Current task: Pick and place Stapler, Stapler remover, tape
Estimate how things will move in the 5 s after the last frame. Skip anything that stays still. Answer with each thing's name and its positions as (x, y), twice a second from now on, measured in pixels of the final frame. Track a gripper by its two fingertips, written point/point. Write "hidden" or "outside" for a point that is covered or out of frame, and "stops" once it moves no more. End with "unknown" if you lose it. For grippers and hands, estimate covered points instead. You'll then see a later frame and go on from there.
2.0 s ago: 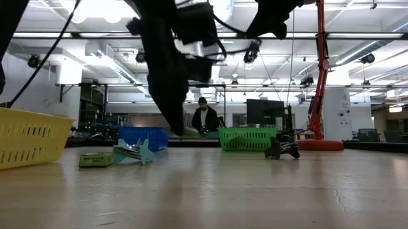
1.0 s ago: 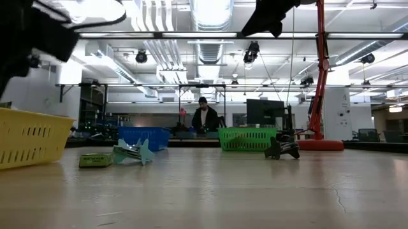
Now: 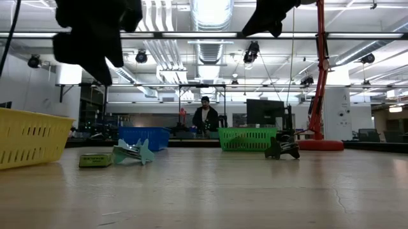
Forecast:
yellow-green staple box: (96, 160) (96, 160) (96, 160) (96, 160) (96, 160) (97, 159) (116, 137) (133, 100) (83, 89) hidden hidden
teal staple remover: (133, 153) (133, 153) (133, 153) (133, 153) (133, 153) (133, 153) (142, 153) stops
robot's left gripper: (110, 73)/(120, 52) (120, 115)/(118, 101) (115, 143)/(105, 135) (118, 148)/(102, 144) (117, 157)/(102, 158) (118, 154)/(106, 155) (121, 139)/(114, 140) (135, 93)/(125, 85) (106, 95)/(93, 83) (2, 96)/outside outside
robot's right gripper: (243, 33)/(243, 35) (246, 36)/(246, 38) (246, 38)/(247, 39) (248, 46)/(249, 47) (248, 46)/(249, 47) (246, 44)/(247, 46) (246, 44)/(246, 45) (244, 42)/(245, 44) (244, 43)/(245, 44) (242, 45)/(242, 46) (242, 46)/(242, 47)

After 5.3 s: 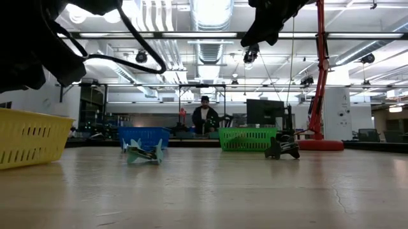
teal staple remover: (131, 146) (131, 146) (131, 146) (131, 146) (131, 146) (131, 146) (131, 146) (131, 146) (130, 146) (129, 146) (138, 125)
robot's left gripper: outside (24, 93)/(12, 75) (135, 91)/(161, 80) (150, 96)/(171, 90) (111, 125)/(134, 123) (113, 138)/(139, 133) (113, 142)/(137, 138) (118, 145)/(135, 141) (126, 143)/(132, 141) (130, 142)/(130, 142) (134, 122)/(134, 122)
robot's right gripper: (242, 44)/(242, 45) (242, 44)/(242, 45) (246, 40)/(246, 41) (242, 39)/(243, 41) (233, 39)/(234, 41) (232, 39)/(233, 40) (232, 39)/(233, 41) (232, 39)/(233, 40) (232, 39)/(233, 41) (234, 44)/(235, 46) (234, 45)/(235, 47)

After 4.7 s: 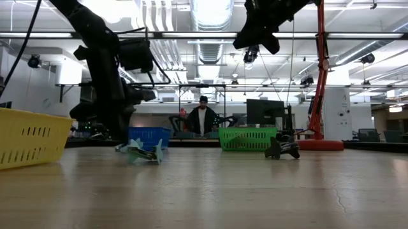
teal staple remover: (129, 146) (143, 111) (145, 111) (146, 112) (147, 112) (147, 113) hidden hidden hidden hidden hidden
robot's left gripper: (129, 140)/(129, 140) (141, 106)/(141, 106) (144, 107)/(144, 107) (144, 107)/(145, 107) (144, 107)/(144, 107) (142, 113)/(142, 113) (147, 113)/(153, 109) (155, 79)/(168, 60) (130, 104)/(149, 84) (136, 137)/(155, 122) (136, 137)/(145, 128)

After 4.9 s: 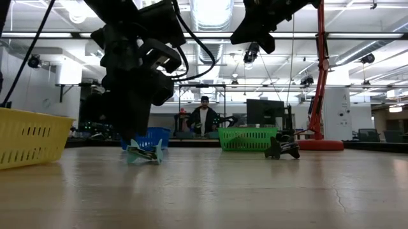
teal staple remover: (144, 153) (144, 153) (145, 153) (146, 149) (147, 143) hidden hidden hidden hidden hidden hidden
robot's left gripper: (137, 136)/(148, 126) (139, 138)/(145, 133) (143, 139)/(144, 138) (164, 123)/(164, 123) (164, 110)/(164, 110) (147, 110)/(147, 110) (145, 111)/(147, 110) (177, 91)/(183, 84) (199, 71)/(204, 60) (203, 80)/(208, 69) (203, 79)/(208, 68)
robot's right gripper: (231, 40)/(232, 42) (231, 40)/(232, 42) (231, 40)/(232, 42) (231, 40)/(231, 42) (231, 40)/(231, 42) (231, 40)/(232, 42) (232, 44)/(233, 46) (254, 63)/(255, 65) (282, 72)/(283, 73) (291, 95)/(297, 102) (286, 123)/(296, 134)

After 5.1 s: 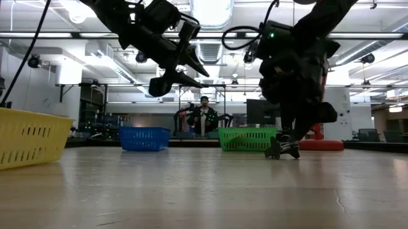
black staple remover: (282, 149) (283, 149) (283, 148) (256, 102) (235, 61) (222, 26) (222, 26) (217, 35) (196, 63) (160, 97) (142, 115)
robot's left gripper: (202, 79)/(208, 69) (202, 80)/(207, 70) (201, 81)/(207, 71) (201, 81)/(207, 70) (207, 42)/(207, 28) (215, 23)/(213, 8) (216, 24)/(215, 16) (215, 17)/(215, 16) (195, 62)/(195, 62) (154, 102)/(155, 102) (142, 118)/(143, 117)
robot's right gripper: (285, 128)/(295, 138) (290, 144)/(296, 150) (290, 143)/(293, 145) (272, 122)/(272, 122) (242, 49)/(242, 49) (232, 29)/(232, 29) (231, 29)/(231, 29) (231, 28)/(231, 29) (232, 17)/(235, 29) (229, 14)/(233, 29) (228, 19)/(232, 33)

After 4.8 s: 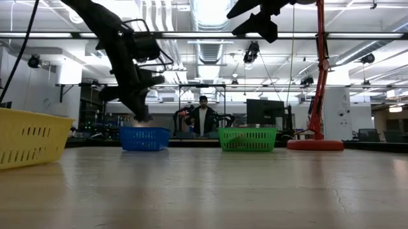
robot's left gripper: (145, 114)/(146, 114) (144, 117)/(145, 116) (195, 62)/(195, 61) outside (145, 10)/(144, 9) (128, 35)/(127, 33) (116, 46)/(115, 44) (109, 47)/(108, 45) (109, 56)/(108, 55) (109, 64)/(109, 62) (109, 64)/(109, 62)
robot's right gripper: (228, 19)/(232, 33) (228, 21)/(232, 34) (227, 49)/(228, 50) (237, 15)/(237, 15) (275, 19)/(275, 19) (301, 24)/(301, 24) (315, 46)/(315, 46) (328, 46)/(328, 46) (322, 54)/(322, 54) (318, 59)/(318, 59) (318, 60)/(318, 60)

